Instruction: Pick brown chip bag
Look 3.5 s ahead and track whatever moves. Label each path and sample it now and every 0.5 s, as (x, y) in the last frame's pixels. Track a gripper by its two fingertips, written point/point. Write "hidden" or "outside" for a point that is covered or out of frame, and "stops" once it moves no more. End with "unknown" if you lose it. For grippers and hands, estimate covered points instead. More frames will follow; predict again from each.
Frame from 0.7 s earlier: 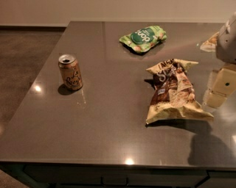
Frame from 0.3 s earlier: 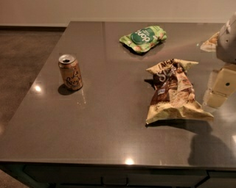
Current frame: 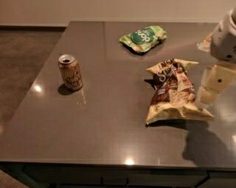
brown chip bag: (174, 93) (174, 93) (174, 93) (174, 93) (175, 93) (176, 92) (179, 90) (180, 77)
robot gripper: (200, 106)/(199, 47) (187, 101)/(199, 51) (176, 97)/(198, 57) (169, 95)/(196, 64) (164, 94)/(194, 73) (163, 94)/(190, 80) (169, 92)/(181, 84) (175, 77)/(183, 73)

